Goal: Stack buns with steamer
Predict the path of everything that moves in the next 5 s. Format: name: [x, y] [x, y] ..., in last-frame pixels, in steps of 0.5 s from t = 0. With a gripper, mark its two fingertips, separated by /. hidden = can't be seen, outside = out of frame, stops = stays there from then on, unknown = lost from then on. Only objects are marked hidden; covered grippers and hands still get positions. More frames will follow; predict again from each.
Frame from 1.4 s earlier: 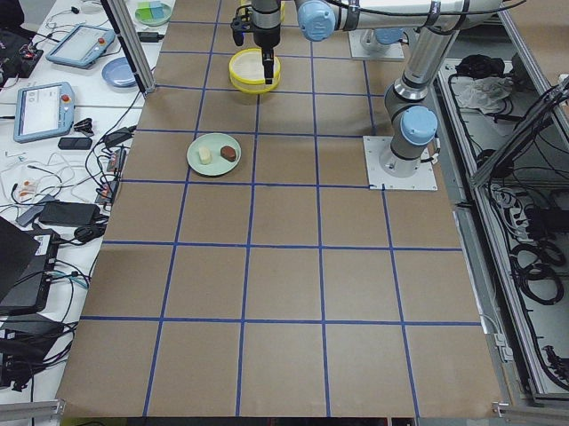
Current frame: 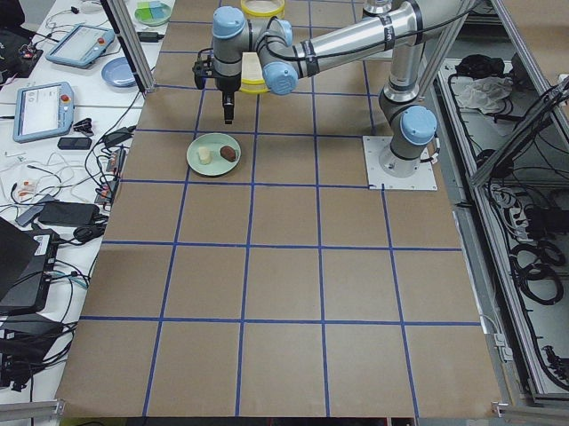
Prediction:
pale cream bun: [204, 155] hidden hidden hidden [202, 150] [206, 113] [215, 84] [232, 66] hidden hidden hidden
yellow steamer tier: [263, 10] [263, 10] [263, 10] [263, 10] [263, 9] [264, 6] [265, 3] [265, 1] [263, 5] [261, 13] [259, 23]
robot's left gripper: [230, 123]/[229, 103] [207, 147]/[206, 127] [204, 161]/[202, 142] [208, 167]/[206, 149] [202, 157]/[201, 153] [202, 127]/[201, 123] [221, 85]/[220, 82] [241, 66]/[240, 64] [251, 68]/[245, 57] [244, 66]/[234, 47] [230, 92]/[226, 72]
robot's right gripper: outside outside outside outside outside outside outside outside outside outside [260, 4]/[261, 3]

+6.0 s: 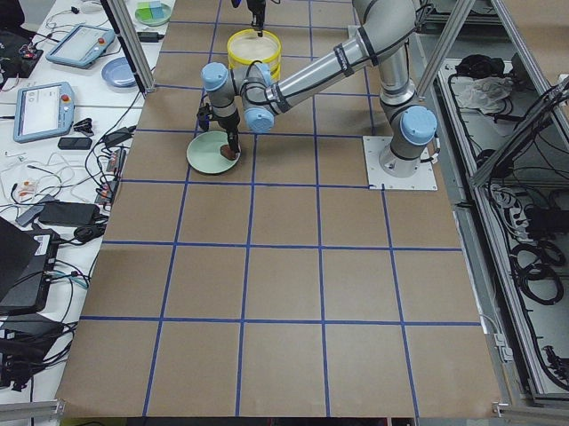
brown bun: [229, 152] [228, 152] [228, 153] [220, 147] [216, 138] [214, 129] [213, 120] [212, 116] [213, 105] [218, 87] [234, 77]
robot's left gripper: [238, 152]/[236, 134] [234, 159]/[233, 141] [231, 160]/[230, 148] [225, 152]/[225, 150] [216, 138]/[216, 135] [215, 124]/[215, 122] [216, 120]/[215, 119] [216, 119]/[216, 117] [215, 111]/[215, 109] [222, 79]/[221, 77] [237, 55]/[236, 53]
robot's right gripper: [262, 38]/[262, 37] [263, 42]/[263, 41] [262, 44]/[262, 42] [260, 42]/[261, 41] [262, 43]/[262, 42] [262, 44]/[263, 43] [263, 44]/[263, 43] [263, 44]/[264, 43] [260, 44]/[263, 38] [258, 14]/[263, 2] outside

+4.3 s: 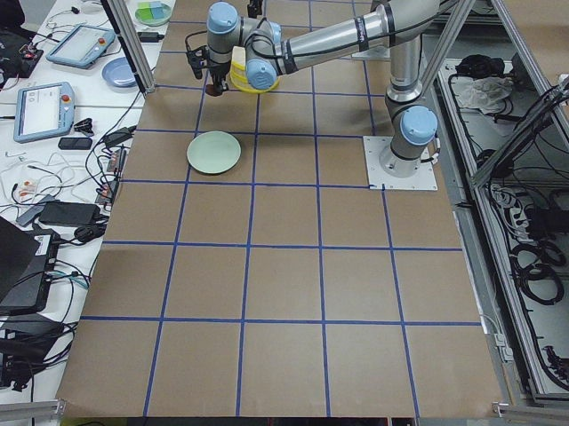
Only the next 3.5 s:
brown bun: [213, 90] [229, 80] [245, 71] [261, 62] stops
robot's left gripper: [218, 91]/[217, 89] [231, 62]/[230, 60] [250, 47]/[249, 45] [261, 57]/[251, 43] [257, 54]/[246, 35] [239, 60]/[233, 38] [237, 78]/[237, 61] [248, 76]/[246, 58]
robot's right gripper: [256, 27]/[261, 16] outside outside stops

